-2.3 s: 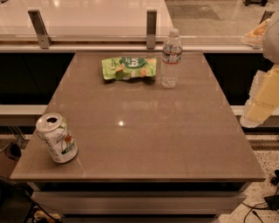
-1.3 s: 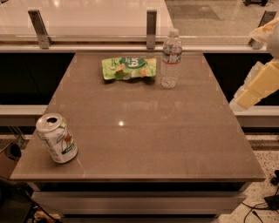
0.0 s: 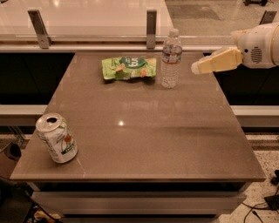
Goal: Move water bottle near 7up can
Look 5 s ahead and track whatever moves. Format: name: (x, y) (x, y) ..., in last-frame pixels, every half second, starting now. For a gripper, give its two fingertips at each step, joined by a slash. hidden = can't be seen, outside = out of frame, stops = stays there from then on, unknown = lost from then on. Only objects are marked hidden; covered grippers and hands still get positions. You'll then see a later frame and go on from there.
robot gripper: (194, 69)/(233, 35) (173, 67)/(213, 39) (168, 63)/(208, 38) (166, 62)/(206, 37) (164, 60)/(202, 38) (161, 61)/(195, 41) (158, 63)/(190, 44) (159, 60)/(184, 46) (160, 57)/(178, 47) (160, 55)/(173, 48) (159, 55)/(171, 48)

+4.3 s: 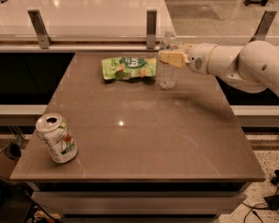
clear plastic water bottle: (168, 61) (167, 61) (167, 59) (167, 58) (165, 61) (157, 70) (148, 79) (143, 84) stops
robot gripper: (160, 55)/(174, 48) (159, 55)/(172, 48) (159, 54)/(172, 46) (159, 53)/(172, 45) (156, 57)/(170, 47) (147, 67)/(160, 56) (137, 77)/(151, 65) (131, 83)/(145, 71) stops

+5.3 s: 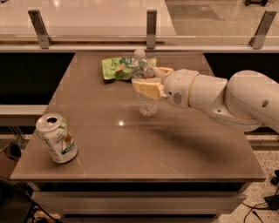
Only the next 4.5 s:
clear plastic water bottle: (145, 84) (146, 79) (142, 77) (132, 80) (121, 87) (114, 96) (110, 105) (106, 108) (104, 109) (101, 111)
robot gripper: (133, 82)/(147, 70) (134, 78)/(148, 65) (130, 76)/(145, 62) (119, 79)/(135, 65) (108, 85)/(124, 71) (100, 95)/(117, 79) (96, 105)/(113, 88) (92, 108)/(110, 92) (90, 110)/(108, 93) (87, 112)/(106, 94)

